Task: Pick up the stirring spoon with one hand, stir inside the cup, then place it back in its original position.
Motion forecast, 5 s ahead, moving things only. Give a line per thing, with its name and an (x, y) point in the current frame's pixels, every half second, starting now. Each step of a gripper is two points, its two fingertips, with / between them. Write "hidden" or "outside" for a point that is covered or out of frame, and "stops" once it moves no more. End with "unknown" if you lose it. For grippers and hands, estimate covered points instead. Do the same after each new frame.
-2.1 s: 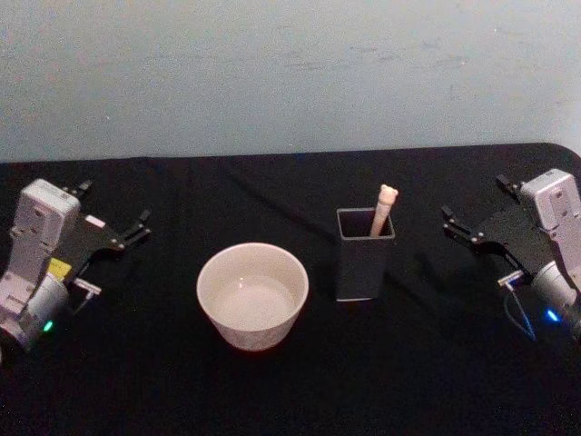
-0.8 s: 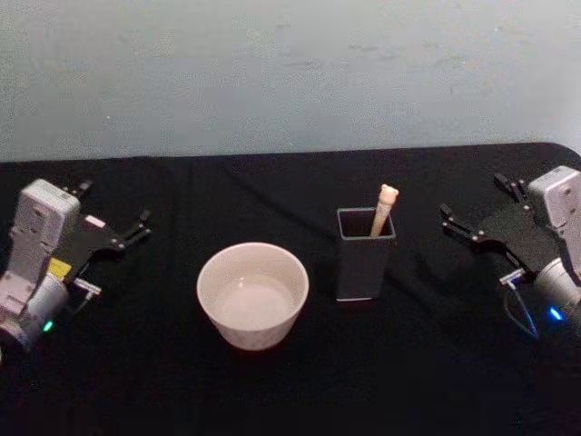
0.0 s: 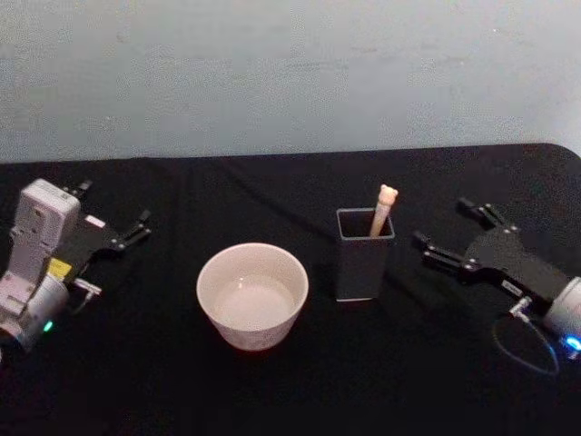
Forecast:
metal spoon with cream bear handle: (373, 236) (373, 236) (373, 236) (373, 236) (373, 236) (374, 236) (377, 234) (376, 229) (375, 225) (378, 188) (357, 152)
robot's right gripper: (420, 237)/(463, 205) (381, 220)/(422, 190) (369, 212)/(408, 185) (367, 209)/(406, 183) (367, 209)/(406, 183) (374, 203)/(398, 187) (383, 199)/(392, 193) (383, 199)/(392, 193) (380, 192)/(389, 186) (391, 145)/(401, 138) (384, 88)/(394, 81)

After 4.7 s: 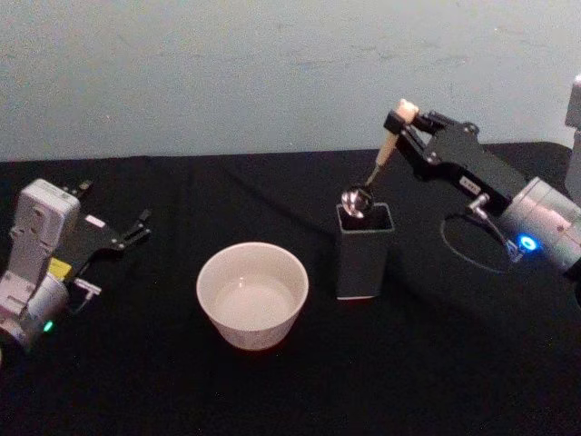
metal spoon with cream bear handle: (379, 164) (342, 144) (289, 187) (262, 243) (246, 275) (239, 268) (246, 257) (267, 255) (265, 272) (242, 282) (236, 267)
robot's right gripper: (394, 118)/(404, 111) (366, 85)/(376, 79) (293, 137)/(301, 129) (262, 198)/(268, 187) (237, 240)/(243, 227) (224, 239)/(230, 227) (236, 205)/(243, 195) (263, 205)/(270, 195) (259, 236)/(266, 224) (228, 252)/(234, 240) (216, 232)/(223, 221)

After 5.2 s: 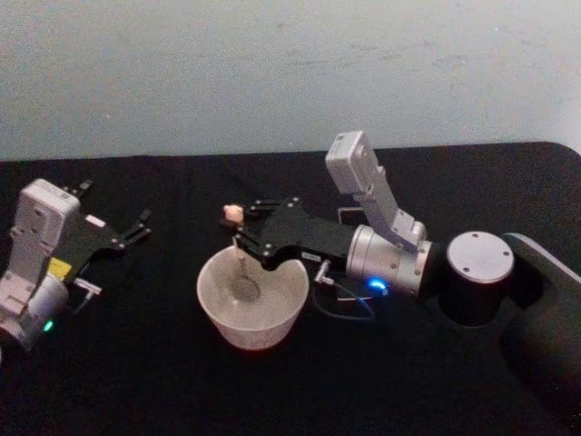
metal spoon with cream bear handle: (241, 258) (255, 261) (253, 275) (244, 275) (253, 256) (276, 269) (265, 278) (272, 266) (271, 269) (272, 263) (275, 252)
robot's right gripper: (227, 223)/(234, 212) (257, 230)/(264, 219) (255, 246)/(261, 234) (239, 245)/(246, 234) (257, 217)/(264, 206) (279, 235)/(286, 223) (260, 244)/(267, 233) (264, 224)/(272, 214) (275, 241)/(283, 230) (275, 222)/(283, 212) (279, 215)/(287, 206)

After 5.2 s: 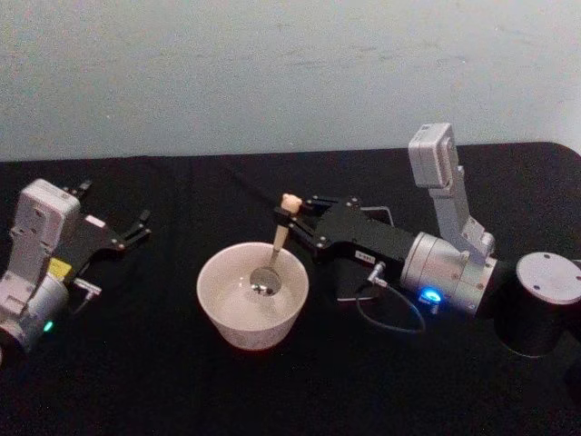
metal spoon with cream bear handle: (276, 250) (293, 218) (328, 182) (363, 165) (381, 175) (380, 193) (373, 213) (369, 225) (368, 234) stops
robot's right gripper: (280, 213)/(289, 204) (301, 179)/(310, 171) (346, 139)/(355, 132) (383, 121)/(393, 114) (401, 130)/(411, 124) (394, 152)/(404, 145) (382, 174)/(391, 168) (377, 191)/(386, 186) (376, 200)/(385, 196) stops

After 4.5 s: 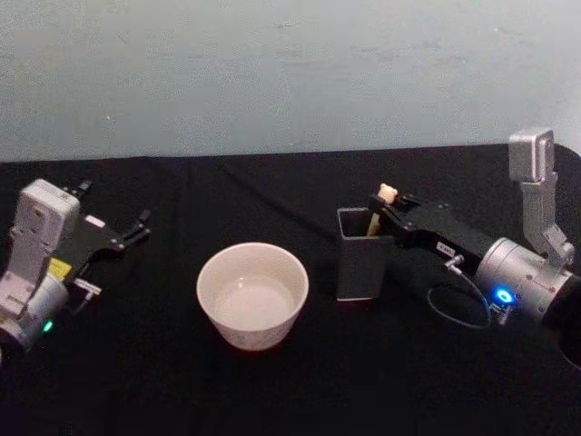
robot's right gripper: (377, 201)/(386, 196) (377, 201)/(386, 196) (378, 194)/(387, 189) (378, 194)/(387, 189) (368, 198)/(393, 185) (361, 202)/(401, 182) (378, 157)/(427, 136) (427, 166)/(484, 153) (420, 208)/(473, 198) stops

